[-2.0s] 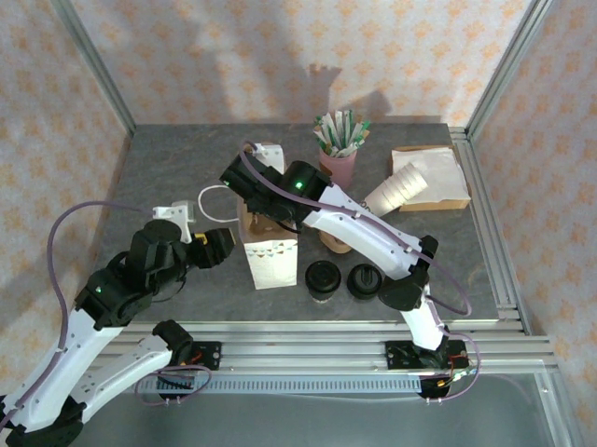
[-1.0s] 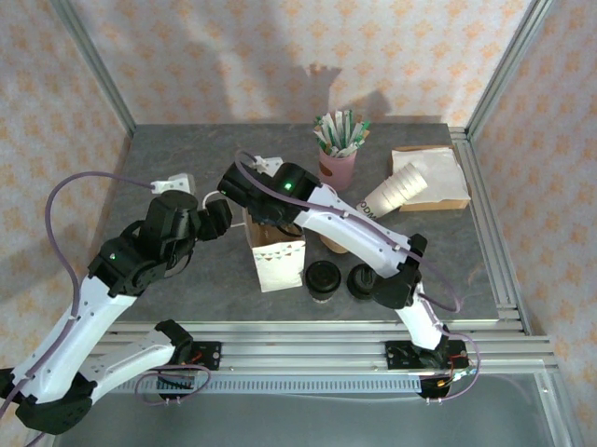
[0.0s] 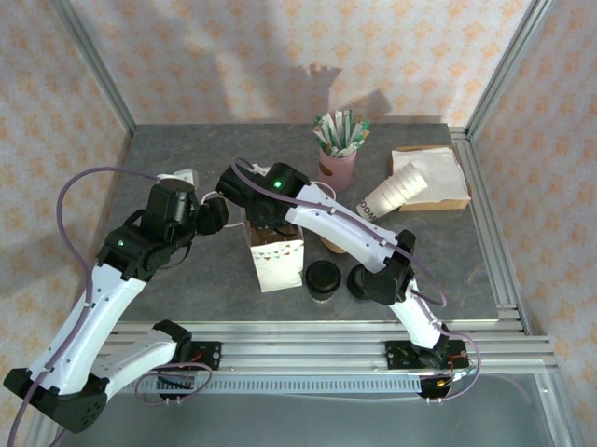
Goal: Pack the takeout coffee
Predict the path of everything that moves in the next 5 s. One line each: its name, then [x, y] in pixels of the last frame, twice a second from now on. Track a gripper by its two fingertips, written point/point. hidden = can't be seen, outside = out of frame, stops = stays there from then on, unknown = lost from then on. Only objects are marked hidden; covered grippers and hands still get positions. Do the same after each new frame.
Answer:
robot's left gripper: [198, 210]/[221, 206] [202, 210]/[217, 207] [206, 211]/[217, 209] stops
robot's right gripper: [266, 217]/[278, 215] [268, 218]/[279, 216] [273, 217]/[284, 215] [272, 224]/[282, 222] [271, 227]/[282, 224] [273, 235]/[283, 232] [274, 242]/[283, 240] [270, 243]/[279, 241] [275, 238]/[284, 236] [276, 241]/[285, 239] [279, 245]/[288, 244]

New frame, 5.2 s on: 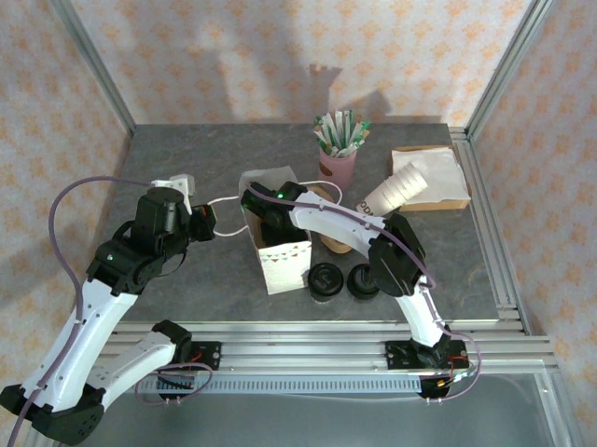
robot's right gripper: [279, 246]/[288, 244] [281, 255]/[290, 253] [281, 258]/[290, 256] [276, 258]/[284, 257] [275, 259]/[284, 257] [269, 254]/[287, 250] [261, 239]/[284, 235] [253, 216]/[278, 214] [254, 188]/[282, 188] [343, 161]/[373, 174] [408, 178]/[430, 206]

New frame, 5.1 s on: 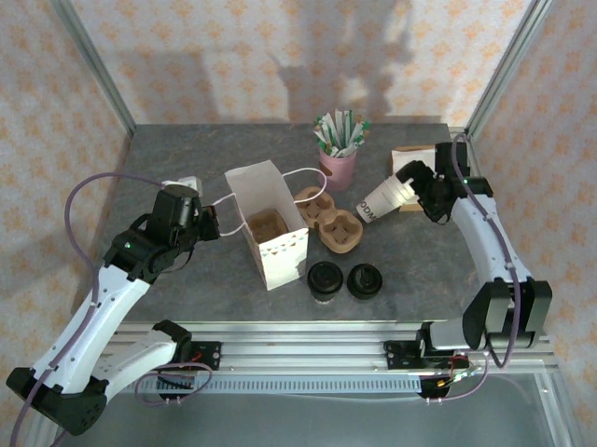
robot's right gripper: [404, 178]/[426, 205] [399, 178]/[422, 201] [400, 168]/[422, 191] [401, 171]/[423, 194] [400, 167]/[420, 191] [402, 168]/[417, 189] [401, 161]/[416, 179] [390, 160]/[415, 169] [376, 169]/[406, 170] stops

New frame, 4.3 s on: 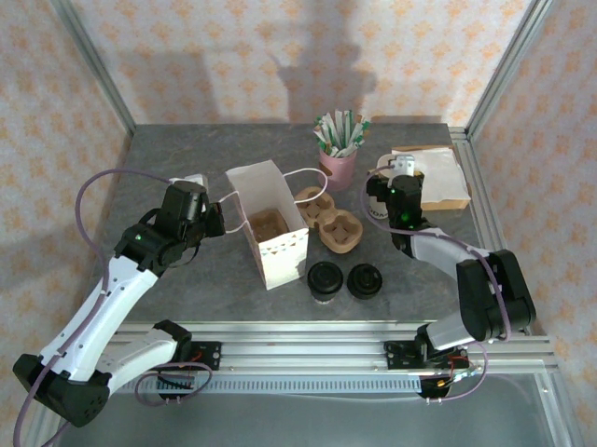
robot's right gripper: [377, 171]/[408, 172] [373, 173]/[407, 173] [378, 173]/[413, 176] [383, 168]/[417, 173] [341, 242]/[368, 231] [325, 279]/[351, 264] [317, 280]/[343, 266] stops

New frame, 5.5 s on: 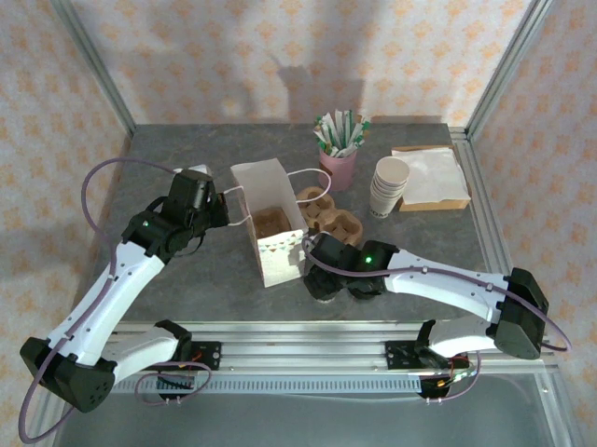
white paper bag: [271, 223] [271, 223] [271, 223] [272, 222] [275, 222] [278, 222] [283, 224] stops
brown pulp cup carrier: [272, 230] [272, 230] [273, 230] [274, 230] [276, 230] [279, 230] [283, 233] [286, 234] [286, 236] hidden hidden
coffee cup with black lid: [326, 281] [326, 280] [332, 270] [336, 256] [331, 228] [318, 202] [298, 205] [292, 213] [293, 220] [293, 224] [293, 228]
robot's left gripper: [218, 205]/[219, 205] [219, 205]/[219, 205] [220, 205]/[220, 205] [222, 205]/[222, 205] [226, 207]/[226, 207] [230, 210]/[230, 210] [240, 216]/[240, 216] [236, 222]/[236, 222] [240, 227]/[240, 227] stops
robot's right gripper: [314, 282]/[338, 266] [316, 280]/[336, 267] [324, 274]/[346, 262] [334, 257]/[357, 245] [339, 236]/[363, 223] [317, 205]/[342, 191] [281, 191]/[308, 177] [282, 205]/[306, 192] [280, 216]/[302, 204] [284, 220]/[306, 208] [285, 226]/[306, 214]

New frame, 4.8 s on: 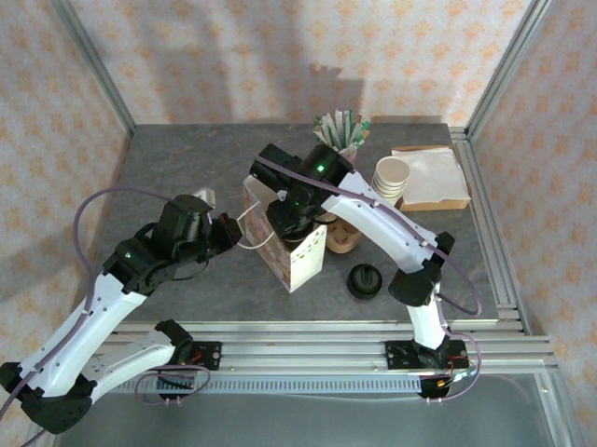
coffee cup with black lid: [293, 226] [293, 229] [292, 231] [293, 234] [293, 237] [294, 240] [294, 243] [295, 245] [295, 247] stops
robot's right gripper: [283, 224]/[304, 212] [287, 228]/[307, 216] [286, 232]/[306, 220] [286, 237]/[305, 226] [287, 244]/[306, 233] [290, 245]/[309, 235] [290, 249]/[308, 238] stops

